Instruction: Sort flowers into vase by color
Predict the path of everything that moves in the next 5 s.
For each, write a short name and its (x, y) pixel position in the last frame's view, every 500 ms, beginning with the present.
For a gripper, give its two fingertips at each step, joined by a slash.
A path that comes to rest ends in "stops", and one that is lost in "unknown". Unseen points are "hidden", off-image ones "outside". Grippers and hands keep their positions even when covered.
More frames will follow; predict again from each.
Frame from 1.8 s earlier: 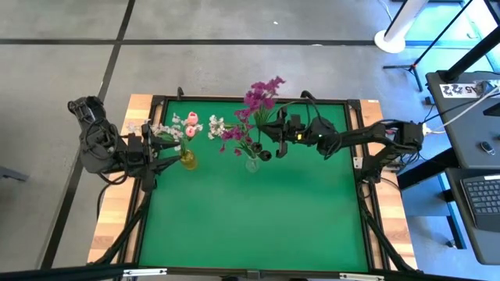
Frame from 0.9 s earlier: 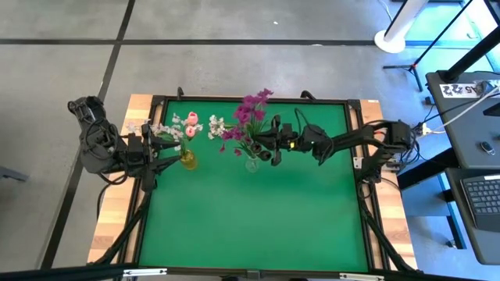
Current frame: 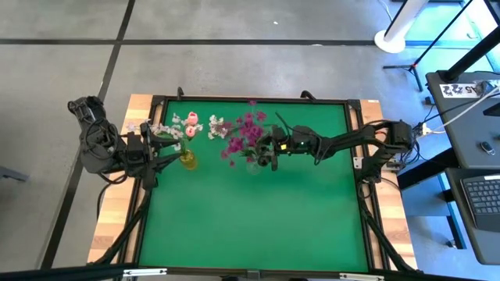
white flower bunch: (230, 129) (230, 129) (230, 129) (230, 129) (231, 128) (232, 123) (233, 118) (234, 116) (236, 120) (239, 125) (239, 125)
robot's left gripper: (179, 142)/(181, 154) (179, 142)/(181, 154) (172, 128)/(173, 139) (154, 102)/(155, 111) (161, 114)/(162, 124) (170, 123)/(170, 133) (170, 124)/(171, 133) (170, 124)/(171, 133) (170, 124)/(171, 133) (165, 115)/(166, 125) (167, 117)/(167, 127)
robot's right gripper: (250, 151)/(251, 142) (264, 156)/(266, 145) (276, 146)/(281, 135) (273, 130)/(277, 120) (261, 127)/(263, 117) (268, 126)/(270, 120) (273, 130)/(274, 127) (273, 128)/(274, 128) (269, 114)/(269, 114) (274, 107)/(274, 107) (262, 129)/(263, 125)

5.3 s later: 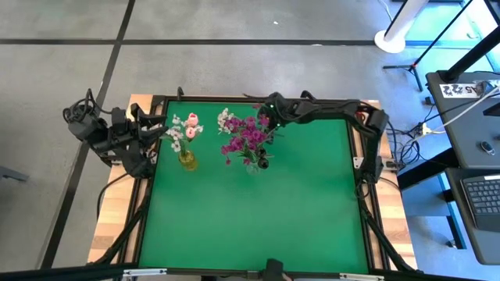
white flower bunch: (239, 125) (239, 125) (239, 124) (240, 107) (245, 81) (247, 65) (240, 91) (233, 112) (223, 118) stops
robot's left gripper: (168, 119)/(169, 128) (168, 119)/(169, 129) (168, 119)/(169, 129) (168, 119)/(169, 129) (167, 117)/(168, 127) (175, 120)/(177, 132) (202, 130)/(205, 143) (233, 130)/(237, 150) (248, 122)/(254, 140) (236, 124)/(242, 140) (236, 122)/(242, 135)
robot's right gripper: (256, 133)/(259, 124) (257, 131)/(261, 123) (264, 130)/(265, 128) (265, 129)/(265, 128) (273, 101)/(274, 100) (269, 99)/(269, 99) (257, 126)/(257, 126) (255, 141)/(254, 140) (247, 146)/(247, 146) (248, 148)/(247, 147) (248, 151)/(248, 150)

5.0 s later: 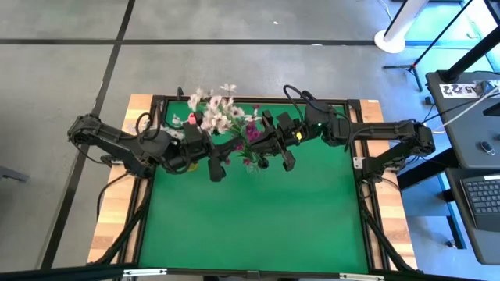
white flower bunch: (223, 116) (224, 119) (211, 121) (185, 122) (180, 148) (199, 171) (199, 155) (187, 149) (178, 154) (173, 153) (159, 136)
robot's left gripper: (236, 122)/(242, 135) (241, 132)/(241, 134) (237, 135)/(237, 135) (193, 127)/(193, 128) (185, 159)/(185, 159) (207, 192)/(207, 193) (214, 165)/(214, 165) (193, 155)/(193, 155) (181, 157)/(181, 158) (182, 160)/(182, 161) (183, 165)/(183, 165)
robot's right gripper: (248, 151)/(248, 150) (248, 152)/(247, 149) (255, 151)/(250, 141) (279, 142)/(275, 131) (276, 141)/(273, 131) (276, 141)/(273, 131) (273, 145)/(271, 135) (270, 149)/(269, 139) (270, 156)/(268, 145) (270, 156)/(268, 145) (265, 166)/(261, 156)

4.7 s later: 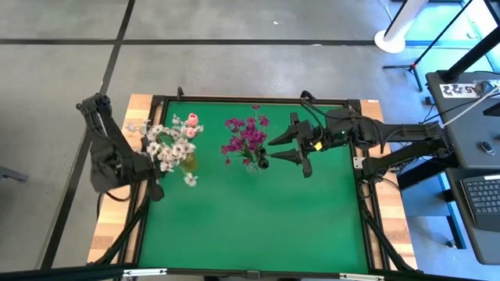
white flower bunch: (172, 151) (150, 126) (136, 87) (145, 101) (162, 117) (159, 117) (152, 114) (144, 111) (150, 111) (159, 112) (162, 103)
robot's left gripper: (181, 158)/(182, 159) (173, 147)/(173, 147) (151, 99)/(151, 99) (160, 114)/(160, 114) (168, 129)/(168, 130) (171, 132)/(171, 132) (172, 134)/(172, 134) (168, 130)/(168, 130) (152, 142)/(152, 142) (173, 132)/(173, 132) (184, 109)/(184, 110)
robot's right gripper: (270, 156)/(268, 145) (261, 170)/(257, 160) (261, 172)/(257, 162) (262, 179)/(257, 168) stops

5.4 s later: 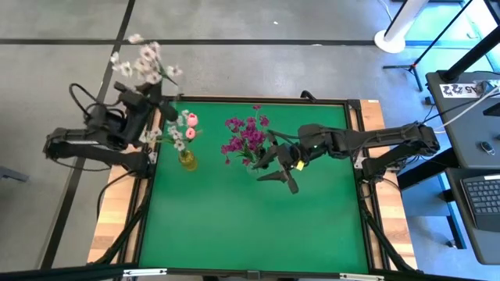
white flower bunch: (147, 66) (112, 57) (121, 72) (127, 81) (121, 81) (110, 87) (107, 94) (93, 103) (126, 109) (155, 114) (162, 111)
robot's left gripper: (162, 74)/(162, 74) (132, 67)/(132, 67) (151, 84)/(151, 84) (154, 86)/(154, 86) (146, 82)/(146, 82) (136, 90)/(136, 90) (137, 101)/(137, 101) (122, 114)/(122, 114) (144, 126)/(144, 127) (168, 129)/(168, 129) (170, 126)/(170, 126)

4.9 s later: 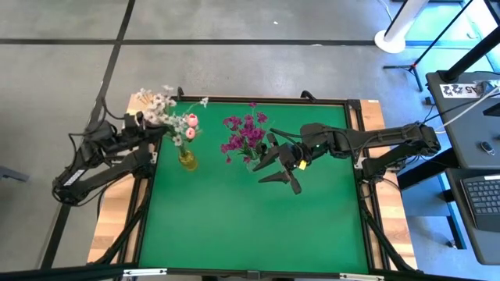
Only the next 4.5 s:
white flower bunch: (162, 112) (164, 111) (168, 110) (172, 117) (175, 125) (171, 130) (166, 135) (168, 139) (170, 142) (170, 143)
robot's left gripper: (170, 128)/(170, 128) (167, 120)/(167, 120) (175, 126)/(175, 126) (180, 131)/(180, 132) (181, 137)/(181, 144) (175, 139)/(174, 150) (163, 132)/(161, 143) (174, 141)/(173, 151) (175, 143)/(169, 154) (172, 148)/(166, 154)

